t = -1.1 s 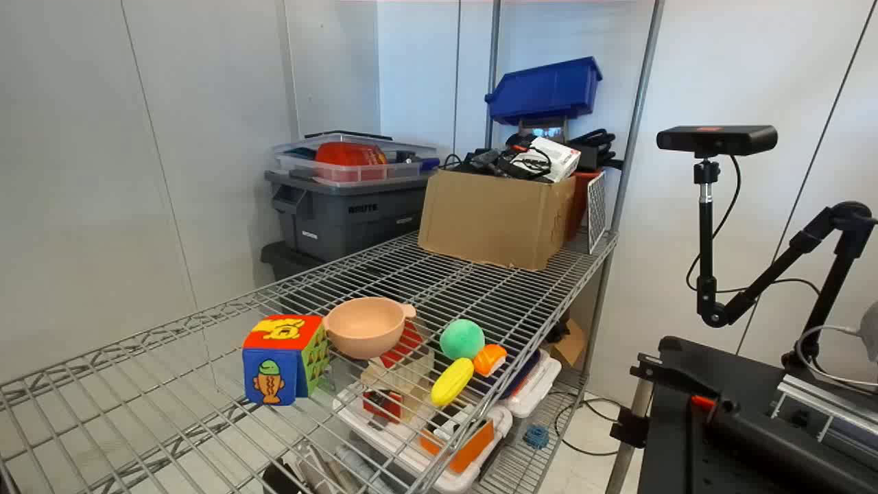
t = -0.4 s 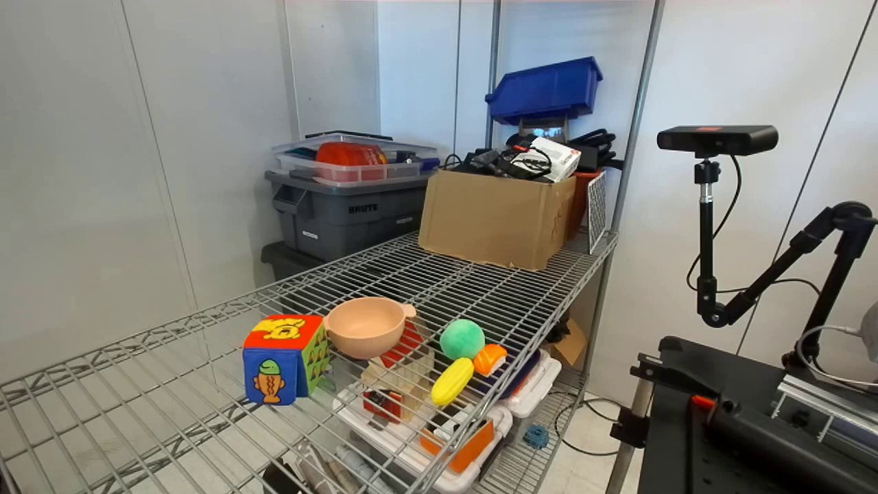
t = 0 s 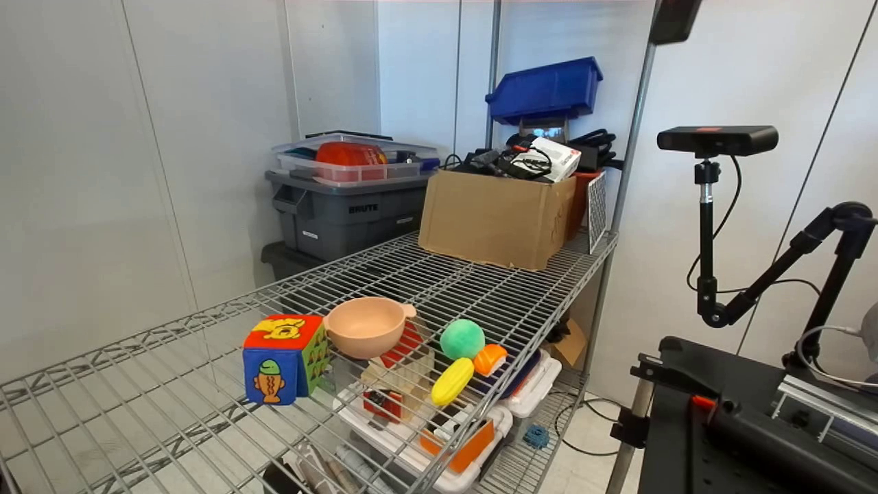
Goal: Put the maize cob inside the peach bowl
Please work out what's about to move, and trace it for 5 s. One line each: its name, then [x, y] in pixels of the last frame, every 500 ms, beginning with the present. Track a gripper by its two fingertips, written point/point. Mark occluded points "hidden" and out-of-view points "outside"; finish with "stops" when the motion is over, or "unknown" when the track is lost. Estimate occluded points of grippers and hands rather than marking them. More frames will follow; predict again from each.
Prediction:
yellow maize cob: [451, 381] [451, 381] [451, 381] [451, 381] [451, 381] [451, 381] [450, 381] [441, 377] [429, 365] [397, 294] [387, 197]
gripper: [664, 38]/outside [524, 195]/[436, 171] [479, 271]/[410, 256] [474, 323]/[412, 316] [459, 351]/[406, 347] [463, 381]/[414, 378] [461, 385]/[415, 382] [450, 390]/[427, 389] [440, 387]/[421, 386] [414, 304]/[390, 303] [401, 178]/[380, 176]

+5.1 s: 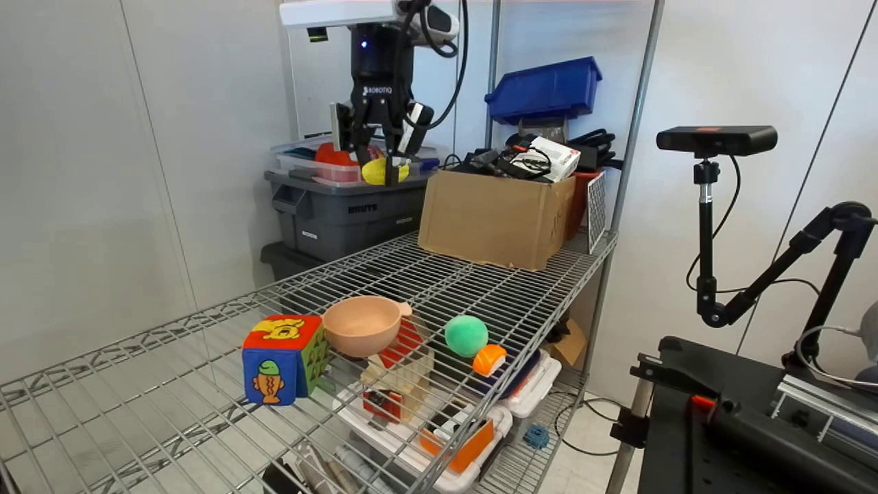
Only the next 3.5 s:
yellow maize cob: [384, 172] [371, 218] [358, 265] [355, 257] [366, 272] [365, 292] [363, 312] [362, 325]
gripper: [392, 186]/[371, 184] [363, 272]/[342, 274] [366, 277]/[344, 282] [355, 267]/[338, 269] [367, 285]/[354, 285] [363, 294]/[349, 293] [357, 288]/[330, 284] [348, 278]/[310, 273]

